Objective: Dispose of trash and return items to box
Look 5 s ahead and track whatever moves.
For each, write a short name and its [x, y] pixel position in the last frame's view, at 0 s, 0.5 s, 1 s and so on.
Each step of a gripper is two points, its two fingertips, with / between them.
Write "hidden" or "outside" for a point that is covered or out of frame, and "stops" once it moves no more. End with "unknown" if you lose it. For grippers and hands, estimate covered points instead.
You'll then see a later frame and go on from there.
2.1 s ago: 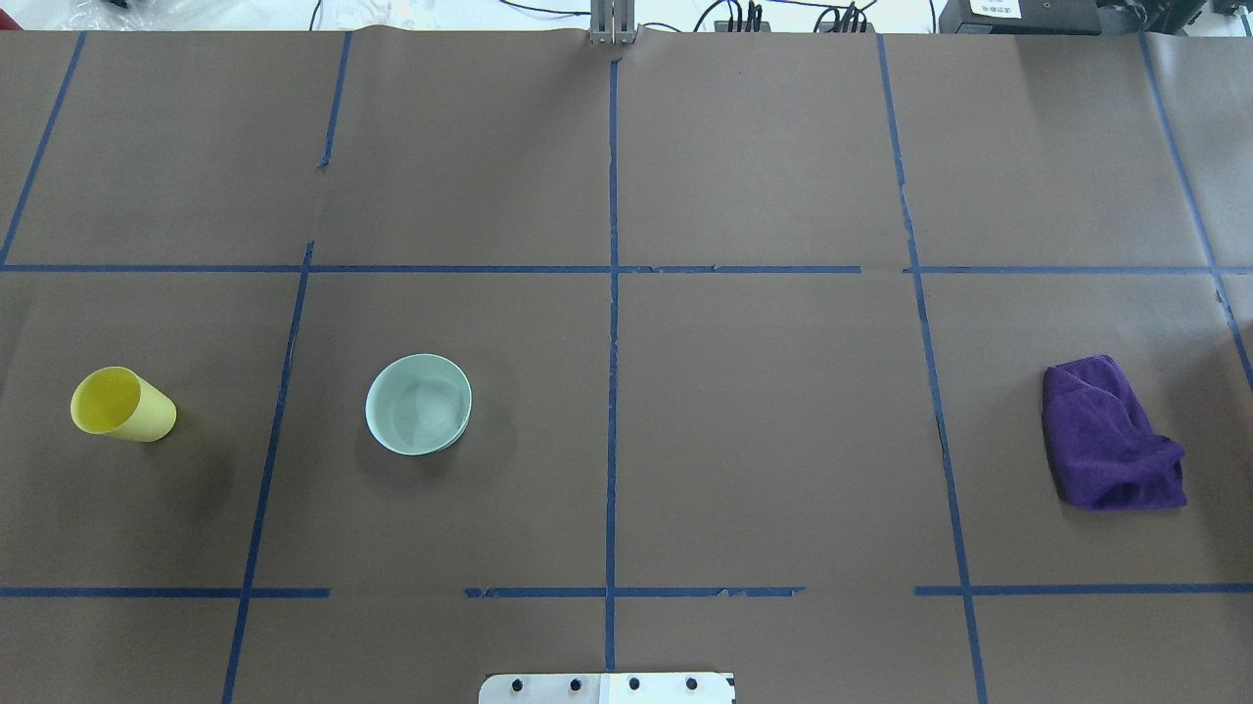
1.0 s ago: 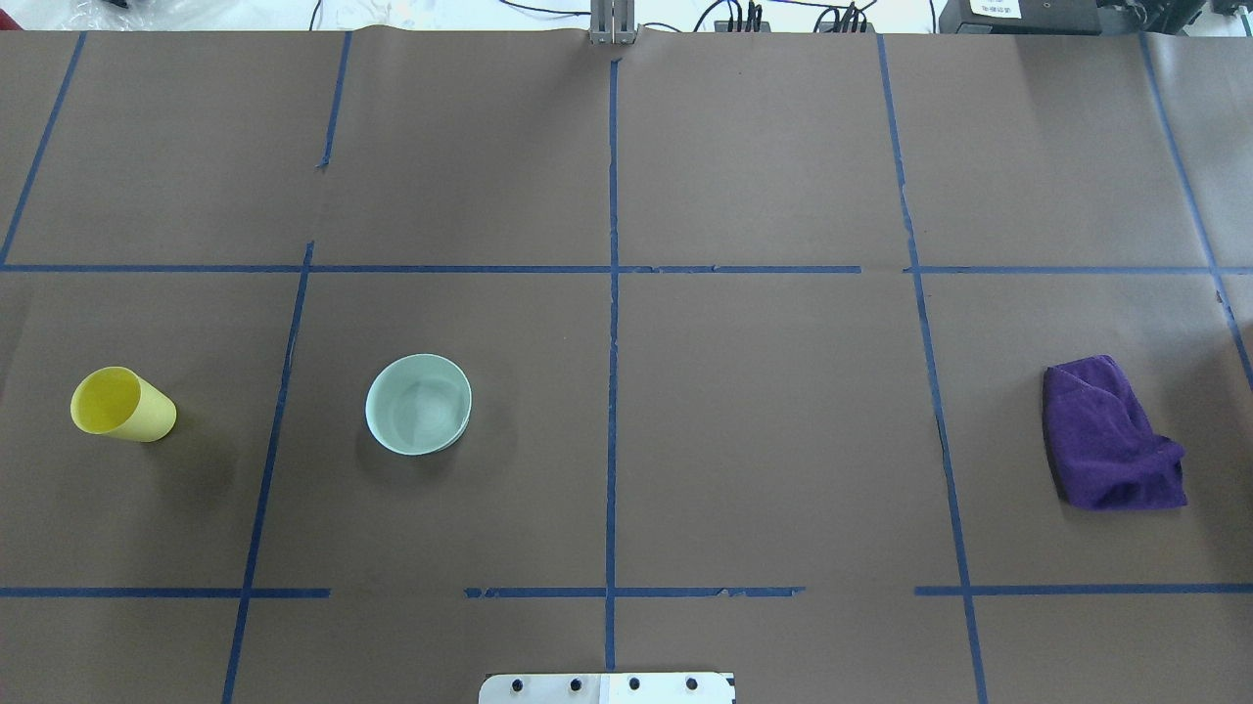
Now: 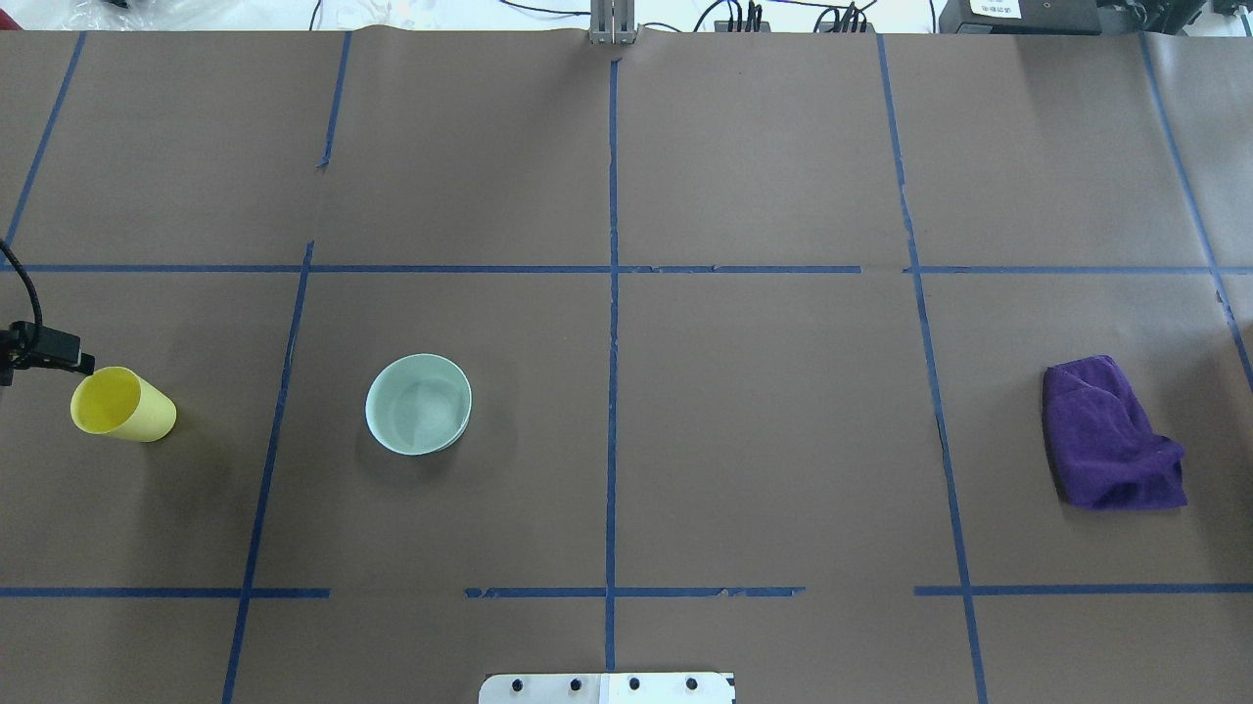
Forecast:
yellow cup: [121, 405] [121, 405] [121, 405] [125, 403] [107, 369] [36, 306] [0, 250] hidden hidden hidden hidden
robot's left gripper: [12, 373]/[88, 365] [42, 395]/[114, 388] [73, 405]/[114, 402] [97, 402]/[99, 402] [87, 376]/[89, 375] outside outside outside outside outside outside
robot's right gripper: outside outside outside outside outside [1234, 297]/outside [1181, 358]/[1247, 369] [1128, 423]/[1200, 444] [1085, 461]/[1157, 478] [1082, 466]/[1146, 481] [1105, 475]/[1111, 476]

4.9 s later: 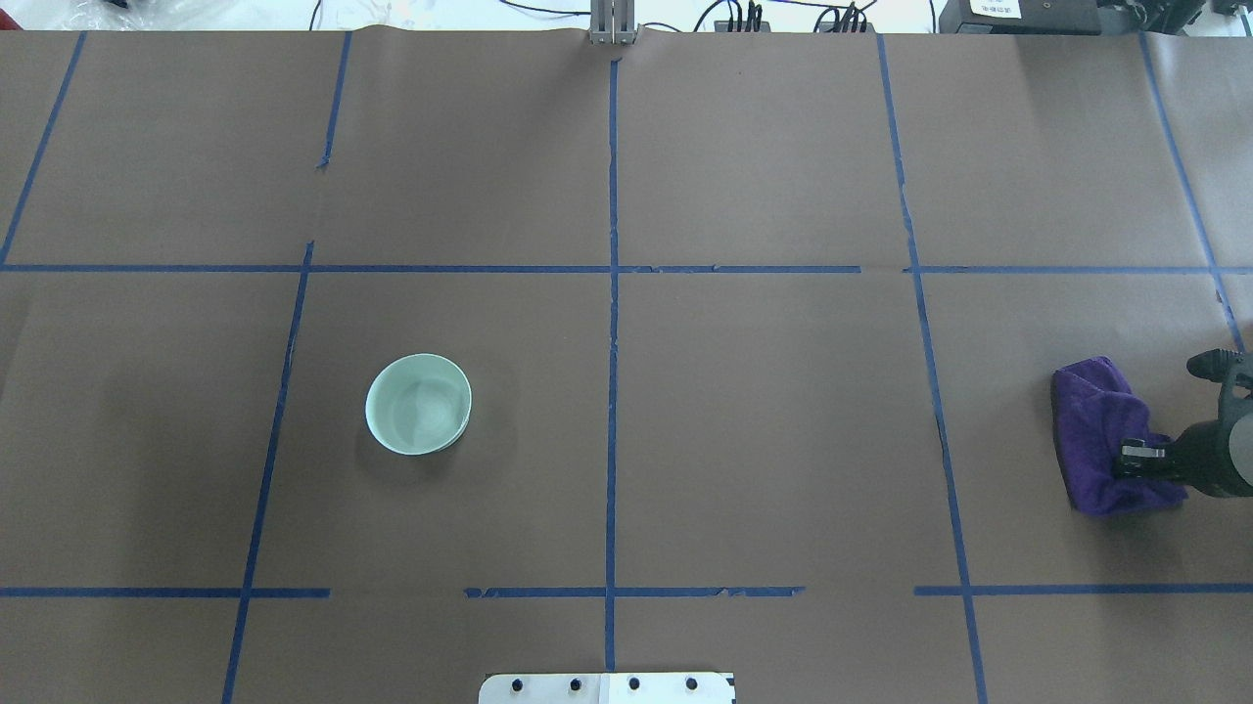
purple cloth: [1112, 440] [1116, 436] [1154, 390] [1205, 325] [1237, 309] hidden hidden hidden hidden hidden hidden
robot's left gripper: outside outside outside outside outside outside outside outside outside outside/[7, 239] [113, 293]/[187, 282]
robot's right gripper: [1103, 475]/[1114, 477] [1106, 467]/[1112, 469] [1181, 404]/[1187, 406] outside outside outside outside outside outside outside outside

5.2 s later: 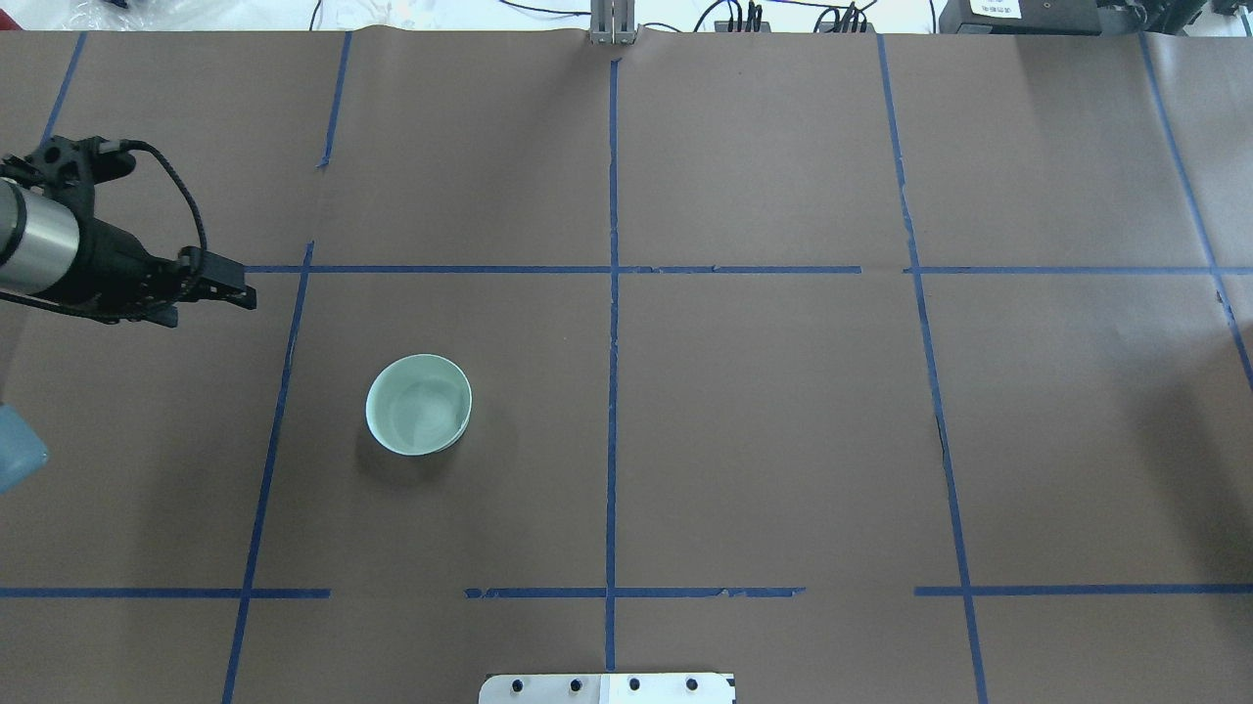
pale green bowl: [419, 405] [419, 405] [419, 405] [419, 405] [419, 404] [411, 398] [330, 337] [250, 276] [137, 226] [2, 207] hidden
robot's left gripper: [177, 315]/[251, 301] [262, 365]/[334, 347] [324, 406]/[395, 388] [334, 421]/[401, 405] [352, 423]/[393, 414] [377, 416]/[379, 416] [346, 371]/[348, 370] [261, 290]/[264, 290] [91, 229]/[94, 229] outside outside

